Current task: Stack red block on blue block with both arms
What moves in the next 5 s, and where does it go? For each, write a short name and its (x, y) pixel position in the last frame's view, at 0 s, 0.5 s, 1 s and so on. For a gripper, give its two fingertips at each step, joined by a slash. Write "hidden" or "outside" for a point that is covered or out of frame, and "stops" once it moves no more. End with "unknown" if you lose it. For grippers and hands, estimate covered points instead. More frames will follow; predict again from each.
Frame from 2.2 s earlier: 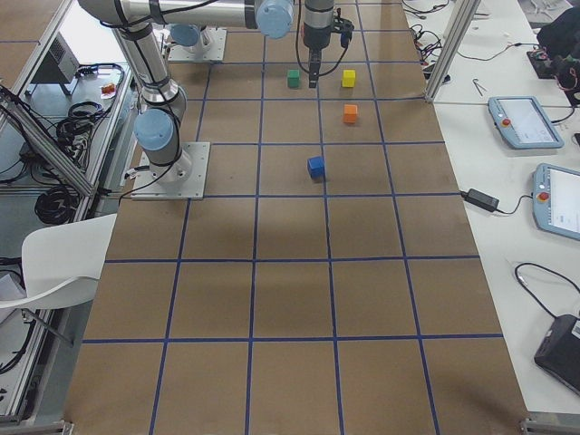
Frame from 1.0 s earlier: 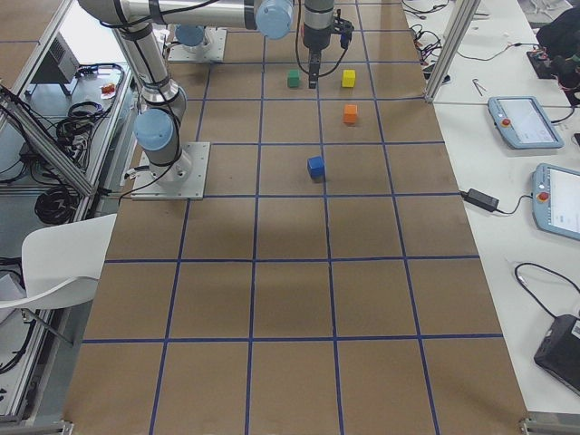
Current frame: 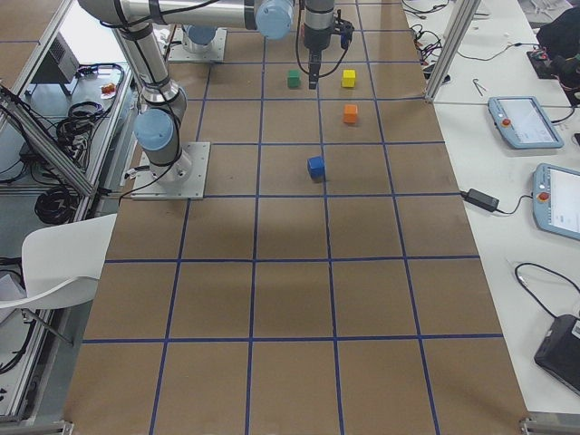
robot's left gripper: (302, 12)/(305, 22) (303, 23)/(307, 32) (304, 29)/(306, 36) (309, 33)/(311, 39) (316, 56)/(316, 64) (316, 79)/(315, 87) (322, 86)/(321, 95) (329, 46)/(327, 58) outside/(319, 5) outside outside

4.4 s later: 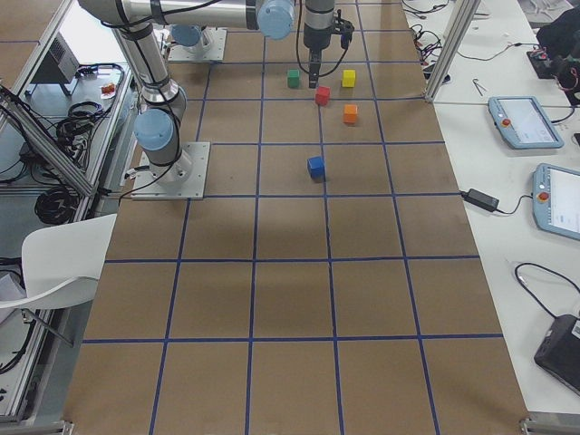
red block: (323, 95) (323, 95) (323, 95) (323, 95) (322, 95) (322, 95) (322, 95) (324, 93) (328, 88) (331, 83) (329, 97)
robot's right gripper: (314, 70)/(312, 88) (323, 73)/(321, 90) (333, 70)/(329, 86) (332, 77)/(328, 93) (329, 81)/(324, 96) (326, 83)/(321, 98) (324, 86)/(319, 101) (321, 91)/(318, 101) (323, 84)/(319, 93) (330, 78)/(328, 87) (328, 87)/(327, 97)

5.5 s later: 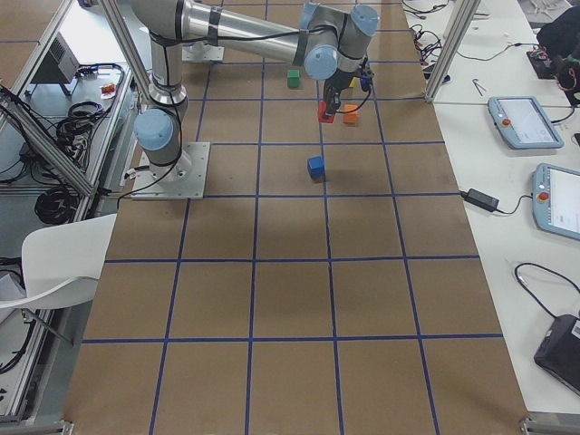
red block: (326, 112) (327, 128) (327, 143) (323, 152) (322, 156) stops
robot's right gripper: (324, 108)/(324, 118) (324, 131)/(326, 142) (323, 138)/(327, 149) (319, 147)/(323, 159) (318, 152)/(322, 163) (317, 153)/(320, 164) (316, 153)/(319, 164) (316, 153)/(319, 164) (316, 153)/(319, 164) (315, 151)/(320, 165) (319, 142)/(324, 161)

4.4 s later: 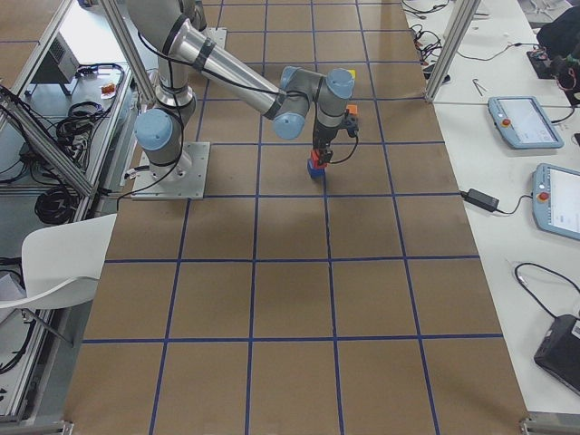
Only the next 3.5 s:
robot's right gripper: (315, 152)/(319, 164) (318, 145)/(323, 163) (321, 122)/(327, 142) (321, 91)/(327, 111) (317, 71)/(321, 90) (309, 70)/(312, 89) (307, 69)/(307, 89) (305, 74)/(303, 92)

